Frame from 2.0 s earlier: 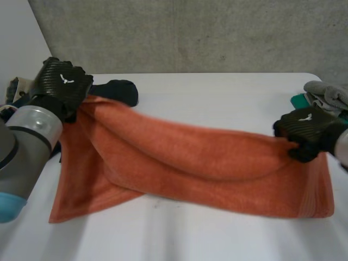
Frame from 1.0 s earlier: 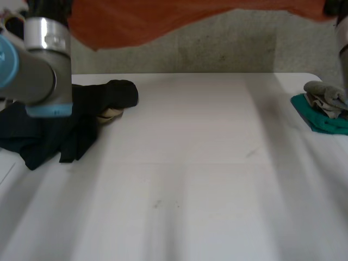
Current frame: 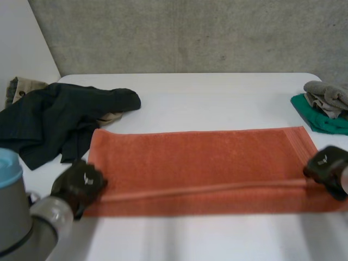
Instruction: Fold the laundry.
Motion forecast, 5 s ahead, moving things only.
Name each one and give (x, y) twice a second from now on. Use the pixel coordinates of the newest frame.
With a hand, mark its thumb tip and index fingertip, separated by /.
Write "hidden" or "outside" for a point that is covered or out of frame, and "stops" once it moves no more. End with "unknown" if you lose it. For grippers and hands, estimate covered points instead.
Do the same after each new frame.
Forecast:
orange towel: (209, 172) (204, 151) (206, 153) (207, 154) (207, 154) (213, 158) (213, 161) (212, 164) (205, 166) (198, 166) (193, 165)
left robot hand: (98, 197)/(105, 185) (113, 133)/(119, 120) (114, 139)/(118, 101) (114, 141)/(117, 87) (113, 142)/(116, 85) (113, 146)/(116, 89) (111, 140)/(121, 85) (131, 134)/(146, 78) (145, 137)/(162, 79) (154, 150)/(169, 95) (168, 164)/(179, 117)
right robot hand: (318, 184)/(306, 173) (286, 128)/(275, 112) (306, 152)/(294, 131) (330, 164)/(317, 140) (337, 162)/(326, 143) (346, 158)/(340, 147) (223, 156)/(213, 144) (220, 168)/(198, 137) (243, 156)/(223, 130) (232, 152)/(217, 128) (222, 167)/(206, 129)

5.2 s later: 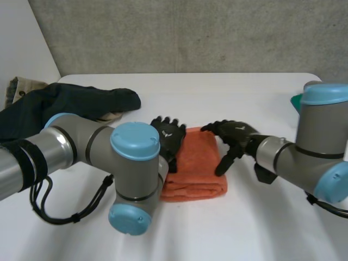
orange towel: (191, 164) (186, 166) (181, 167) (181, 164) (182, 165) (181, 155) (227, 105) (317, 32) (334, 86) stops
left robot hand: (173, 170)/(183, 125) (174, 160)/(192, 108) (174, 151)/(202, 91) (173, 156)/(202, 97) (173, 156)/(201, 98) (173, 155)/(201, 98) (178, 152)/(208, 92) (187, 147)/(222, 85) (186, 155)/(220, 95) (168, 141)/(199, 80) (63, 83)/(73, 32)
right robot hand: (217, 173)/(201, 129) (207, 190)/(184, 145) (196, 207)/(167, 161) (191, 190)/(171, 162) (195, 200)/(165, 163) (195, 173)/(178, 148) (244, 119)/(233, 97) (334, 34)/(332, 11) outside outside (287, 88)/(273, 27)

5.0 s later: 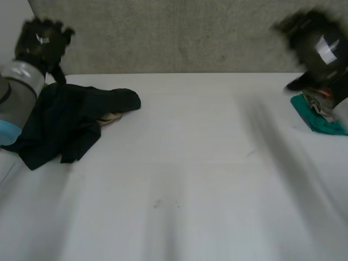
dark navy shorts: (61, 120) (73, 116) (173, 181) (173, 180) (173, 179) (170, 177) (185, 164) (193, 171) (193, 171) (192, 175) (190, 179)
left robot hand: (63, 83)/(73, 32) (82, 101)/(90, 87) (196, 169)/(226, 118) (174, 184)/(195, 139) (152, 198)/(165, 160) (158, 204)/(165, 174) (151, 130)/(161, 110) (129, 139)/(148, 89) (130, 170)/(140, 138) (130, 194)/(136, 169) (129, 216)/(134, 195)
right robot hand: (287, 88)/(273, 27) (258, 166)/(232, 120) (271, 154)/(251, 105) (248, 150)/(220, 107) (225, 146)/(190, 110) (196, 142)/(185, 130) (242, 169)/(229, 155) (275, 179)/(234, 133) (236, 168)/(213, 135) (237, 178)/(220, 152) (249, 194)/(234, 172)

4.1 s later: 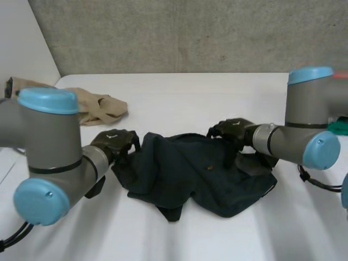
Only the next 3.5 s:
dark navy shorts: (193, 171) (191, 176) (189, 180) (188, 185) (199, 162) (205, 149) (206, 147) (217, 148)
left robot hand: (130, 177)/(138, 148) (130, 198)/(136, 174) (129, 220)/(133, 200) (128, 242)/(130, 226) (152, 147)/(157, 131) (165, 109)/(173, 81) (157, 129)/(169, 83) (146, 141)/(161, 87)
right robot hand: (228, 166)/(208, 136) (240, 181)/(222, 156) (252, 197)/(237, 176) (264, 212)/(251, 196) (261, 164)/(248, 148) (268, 123)/(257, 94) (271, 151)/(263, 113) (287, 153)/(277, 127)

